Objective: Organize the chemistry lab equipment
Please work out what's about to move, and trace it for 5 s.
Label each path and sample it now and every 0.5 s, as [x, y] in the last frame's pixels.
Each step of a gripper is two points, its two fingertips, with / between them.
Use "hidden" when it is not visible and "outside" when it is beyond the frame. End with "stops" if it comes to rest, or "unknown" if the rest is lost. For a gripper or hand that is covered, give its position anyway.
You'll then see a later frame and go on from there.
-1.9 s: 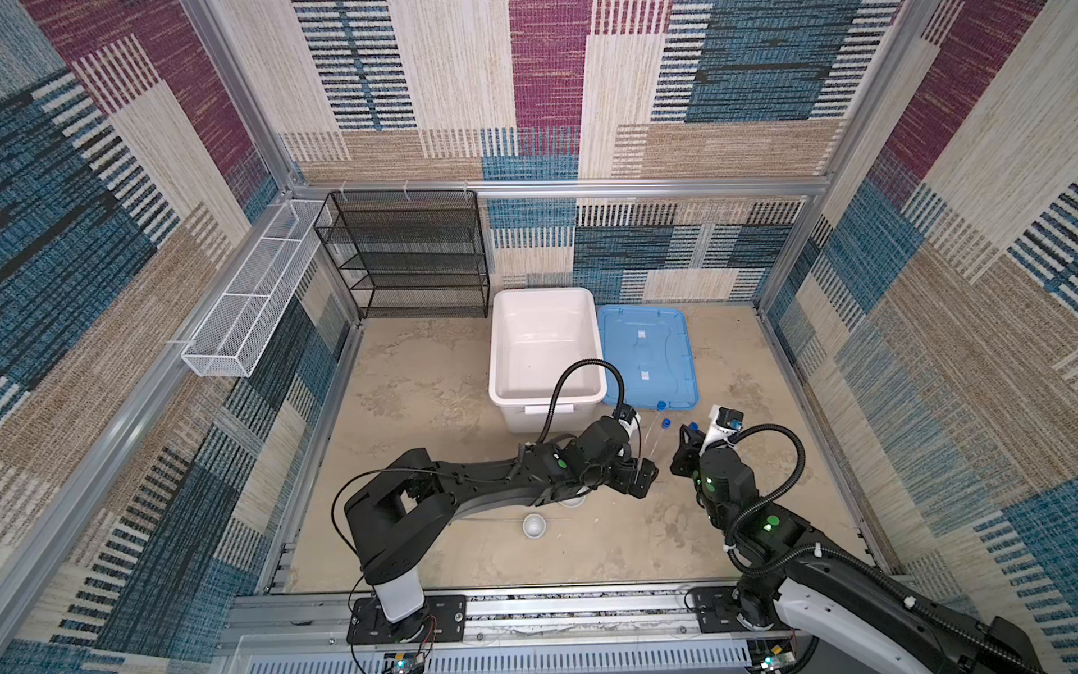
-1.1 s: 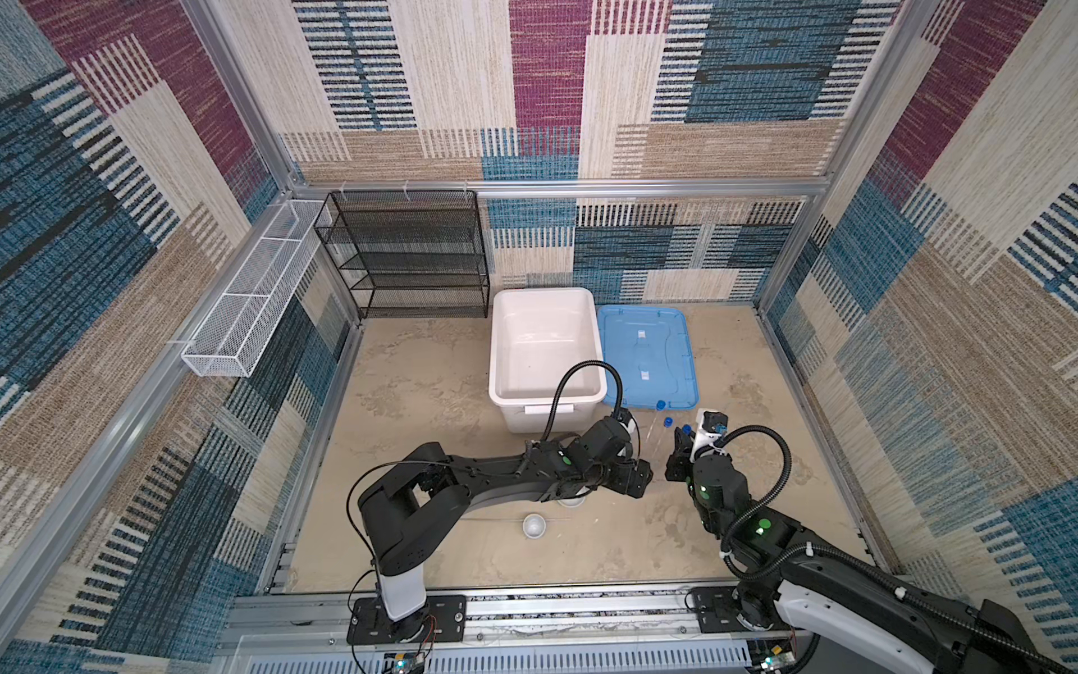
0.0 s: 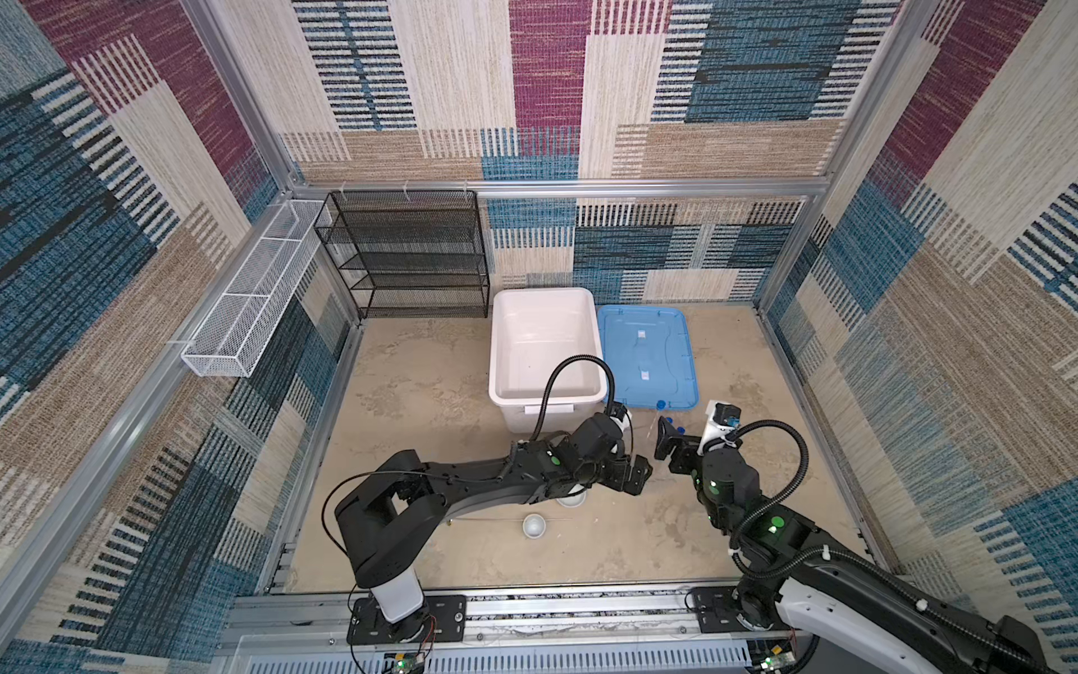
white plastic bin: [547, 359] [547, 359] [547, 359] [547, 359] [547, 359] [539, 363] [521, 377] [510, 383] [510, 385] [524, 384] [532, 374]
robot's left gripper: [611, 456]/[651, 471] [614, 405]/[656, 429] [512, 325]/[558, 329] [478, 341]/[520, 338] [473, 345]/[505, 343] [483, 353]/[492, 352] [466, 376]/[472, 375] [440, 389]/[456, 381] [448, 418]/[480, 399] [500, 431]/[532, 414] [534, 417]/[564, 401]
robot's right gripper: [661, 419]/[707, 425] [676, 368]/[723, 375] [612, 326]/[655, 323] [584, 323]/[624, 319] [580, 333]/[619, 329] [581, 342]/[620, 338] [577, 352]/[615, 349] [575, 354]/[612, 351] [577, 355]/[614, 351] [580, 362]/[616, 356] [588, 359]/[626, 353]

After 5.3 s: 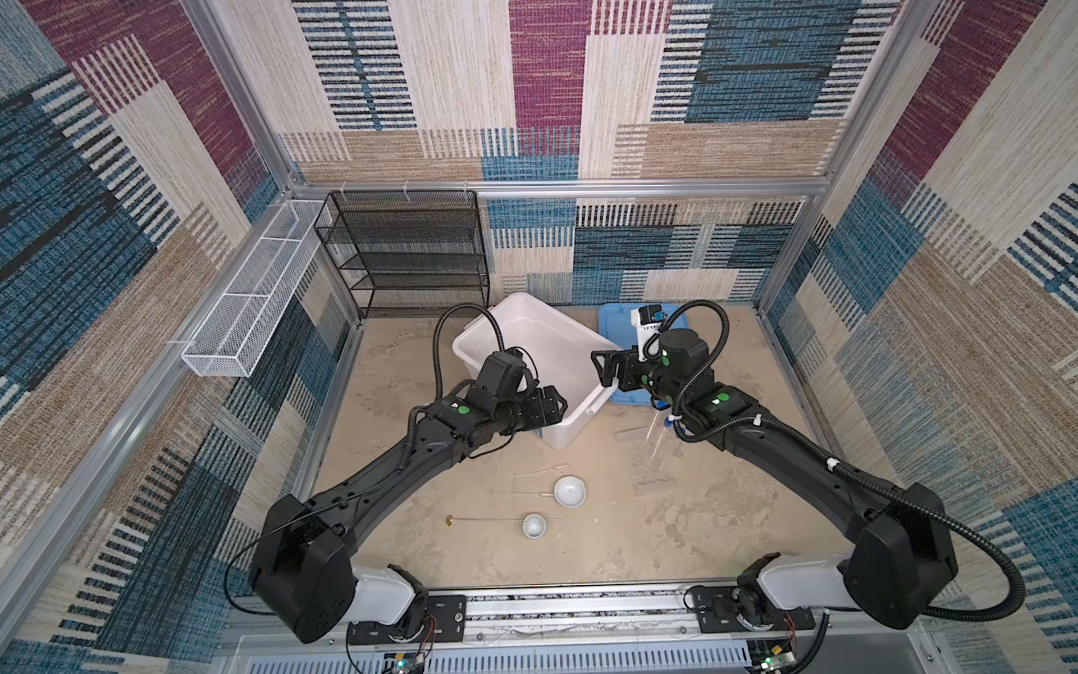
white plastic bin: [537, 367] [537, 367] [537, 366] [535, 366] [529, 366] [523, 362] [515, 354] [519, 350] stops
robot's left gripper: [532, 413]/[565, 404] [471, 361]/[506, 357] [448, 342]/[481, 339] [450, 337]/[470, 338] [445, 354]/[455, 352] [431, 377]/[441, 372] [447, 383]/[461, 372] [451, 368]/[467, 361] [435, 356]/[476, 346] [431, 354]/[478, 348] [510, 426]/[550, 442]
robot's right gripper: [593, 354]/[632, 349] [592, 355]/[631, 349] [592, 356]/[630, 350] [591, 357]/[629, 351] [588, 358]/[626, 352] [586, 359]/[623, 353] [585, 361]/[621, 355] [586, 359]/[623, 353] [585, 359]/[622, 352] [594, 366]/[631, 349] [599, 421]/[627, 398]

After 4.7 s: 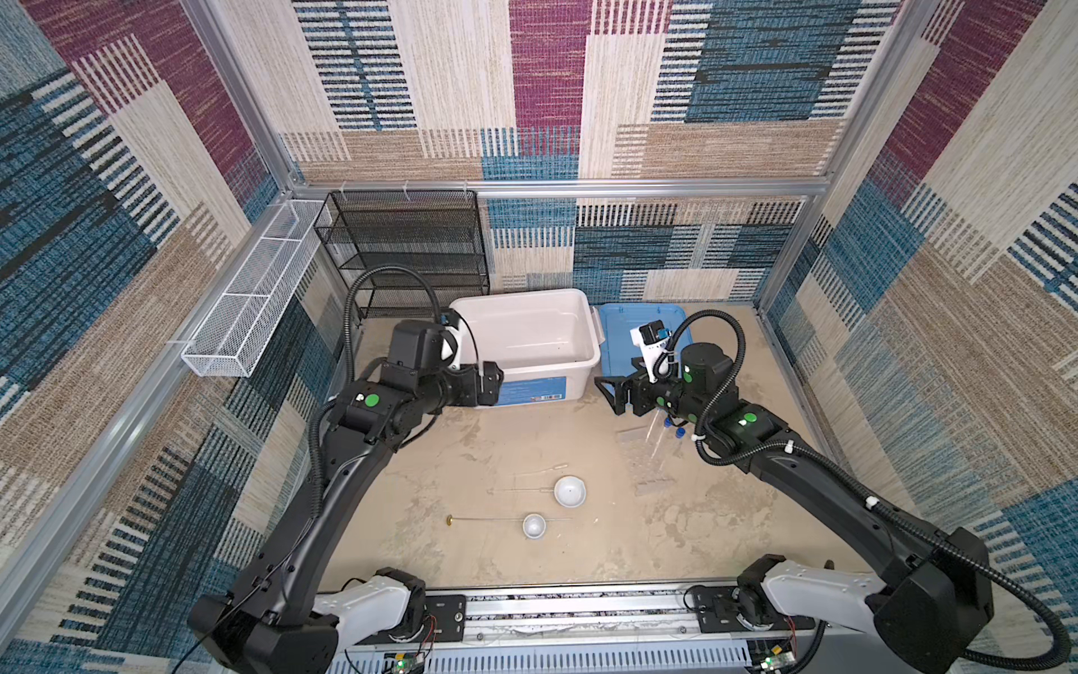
robot's left gripper: [456, 375]/[503, 376] [536, 455]/[572, 479] [549, 476]/[582, 501] [551, 479]/[583, 504] [554, 480]/[585, 505] [556, 480]/[585, 505] [558, 482]/[582, 502] [558, 478]/[581, 496] [546, 428]/[573, 441] [520, 376]/[549, 382] [499, 337]/[526, 339]
robot's right gripper: [595, 380]/[631, 362] [601, 433]/[627, 409] [601, 447]/[625, 424] [601, 448]/[625, 426] [601, 449]/[625, 427] [601, 448]/[626, 426] [600, 449]/[625, 427] [603, 446]/[627, 423] [606, 416]/[631, 390] [585, 359]/[615, 339] [553, 323]/[584, 312]

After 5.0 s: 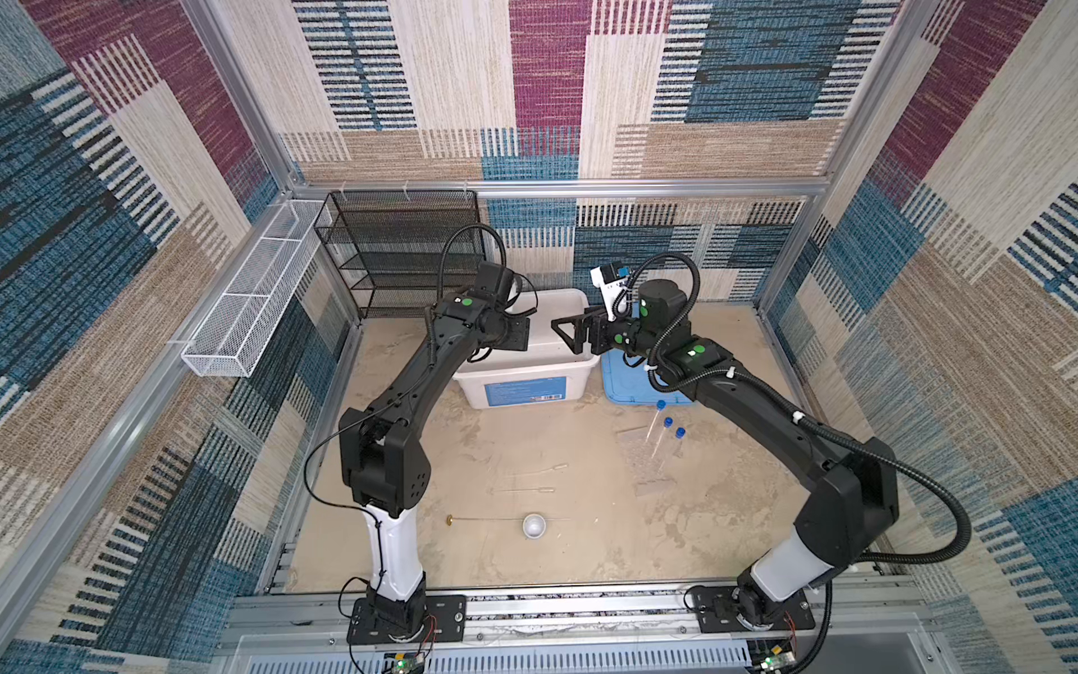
robot's left gripper: [499, 337]/[526, 339] [486, 348]/[512, 352] [483, 366]/[506, 373] [481, 377]/[504, 385] [482, 380]/[506, 388] [480, 369]/[510, 378] [476, 334]/[516, 345] [490, 327]/[526, 349] [516, 421]/[525, 466] [505, 487]/[505, 523] [505, 503]/[506, 525]
robot's right gripper: [553, 323]/[584, 312] [529, 322]/[560, 311] [524, 336]/[554, 321] [522, 339]/[551, 323] [522, 339]/[551, 323] [524, 333]/[554, 317] [540, 312]/[571, 293] [569, 350]/[597, 321] [588, 435]/[603, 390] [573, 469]/[581, 423] [578, 475]/[587, 426]

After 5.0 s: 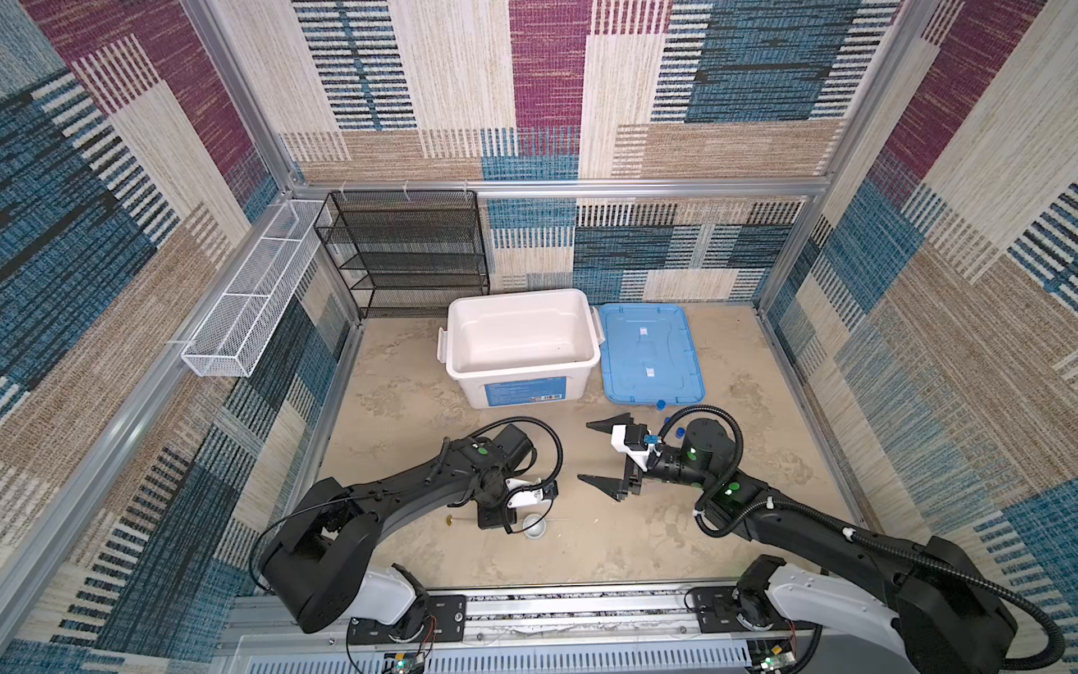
thin metal spoon with brass tip: [482, 519] [482, 519] [482, 519] [486, 511] [485, 474] [495, 394] [505, 366] [511, 357] hidden hidden hidden
robot's left gripper: [505, 504]/[506, 525] [509, 515]/[510, 524] [509, 516]/[509, 517] [513, 502]/[513, 503] [511, 460]/[511, 461] [523, 380]/[523, 380] [532, 344]/[532, 345] [532, 358]/[532, 358] [530, 371]/[530, 372] [531, 387]/[531, 388] [534, 395]/[534, 396]
robot's right gripper: [578, 475]/[587, 427] [580, 479]/[588, 429] [584, 478]/[595, 428] [579, 470]/[589, 420] [567, 452]/[573, 405] [579, 380]/[595, 340] [587, 357]/[603, 322] [582, 348]/[600, 321] [580, 348]/[599, 324] [576, 349]/[594, 328] [575, 353]/[593, 331]

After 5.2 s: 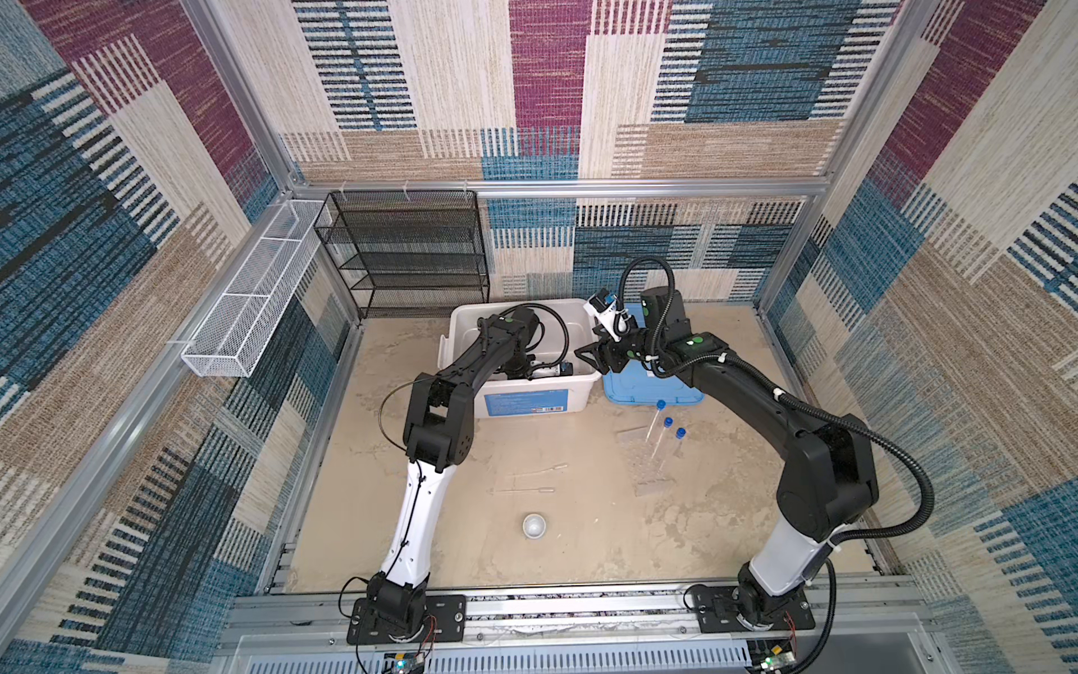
robot's left gripper: [534, 395]/[534, 398] [534, 379]/[535, 396] [533, 353]/[535, 387] [531, 318]/[538, 358] [534, 306]/[558, 347] [544, 370]/[580, 391] [517, 459]/[556, 463] [516, 507]/[553, 514] [520, 516]/[549, 525] [523, 525]/[546, 532] [523, 528]/[543, 534]
robot's right gripper: [576, 352]/[594, 331] [578, 353]/[596, 332] [582, 348]/[601, 326] [590, 341]/[616, 313] [602, 346]/[636, 318] [600, 377]/[628, 348] [579, 428]/[600, 397] [579, 452]/[600, 424] [579, 458]/[600, 429] stops

